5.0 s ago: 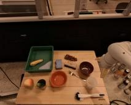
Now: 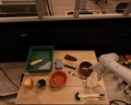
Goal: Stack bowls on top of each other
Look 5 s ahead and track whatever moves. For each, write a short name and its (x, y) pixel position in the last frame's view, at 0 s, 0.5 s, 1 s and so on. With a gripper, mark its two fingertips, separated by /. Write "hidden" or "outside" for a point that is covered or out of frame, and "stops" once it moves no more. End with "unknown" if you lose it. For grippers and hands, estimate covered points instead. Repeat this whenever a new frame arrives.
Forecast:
dark purple bowl: (86, 68) (87, 68) (87, 68) (88, 68) (88, 68) (89, 68) (89, 68) (90, 68) (90, 68) stops
robot's right gripper: (99, 81)/(89, 70) (99, 81)/(89, 70) (99, 81)/(89, 71) (99, 81)/(89, 71) (100, 81)/(89, 71) (100, 81)/(89, 71) (98, 80)/(91, 73) (96, 77)/(94, 76) (96, 77)/(95, 76) (97, 75)/(96, 75) (97, 74)/(96, 74)

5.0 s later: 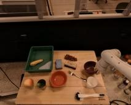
dark purple bowl: (91, 68) (89, 67) (87, 67) (84, 66) (82, 65) (80, 65) (78, 64) (76, 64) (74, 63) (72, 63) (70, 62)
robot's right gripper: (97, 74)/(96, 74) (96, 73)/(95, 72) (94, 71)/(93, 70) (92, 68)/(91, 68) (90, 67)/(89, 66) (88, 66)/(87, 65) (85, 66)/(84, 65) (83, 65)/(82, 65) (82, 66)/(81, 65) (79, 67)/(78, 66) (77, 69)/(76, 68)

